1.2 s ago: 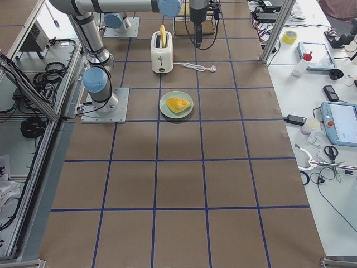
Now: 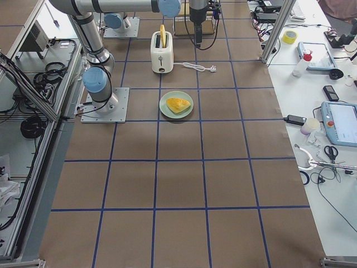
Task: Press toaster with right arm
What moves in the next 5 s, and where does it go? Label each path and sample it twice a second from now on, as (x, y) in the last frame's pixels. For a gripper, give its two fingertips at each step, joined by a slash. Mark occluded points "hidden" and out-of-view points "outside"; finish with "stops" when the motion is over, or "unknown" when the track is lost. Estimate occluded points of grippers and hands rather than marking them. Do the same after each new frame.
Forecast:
robot's right gripper: (197, 36)/(198, 48) (183, 36)/(183, 47) (165, 35)/(164, 45) (158, 44)/(157, 46) (156, 47)/(156, 47) (155, 47)/(155, 47) (161, 52)/(161, 53) (159, 55)/(159, 55) stops

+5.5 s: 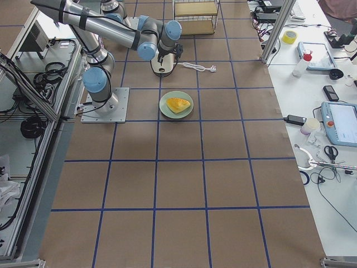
robot's right gripper: (159, 58)/(159, 58) (159, 60)/(159, 60) (160, 62)/(160, 62) (159, 65)/(159, 65) (160, 67)/(160, 67) (166, 63)/(166, 63) (172, 54)/(172, 54) (181, 47)/(181, 48) (190, 40)/(189, 49) (193, 38)/(196, 50) (198, 35)/(201, 46)

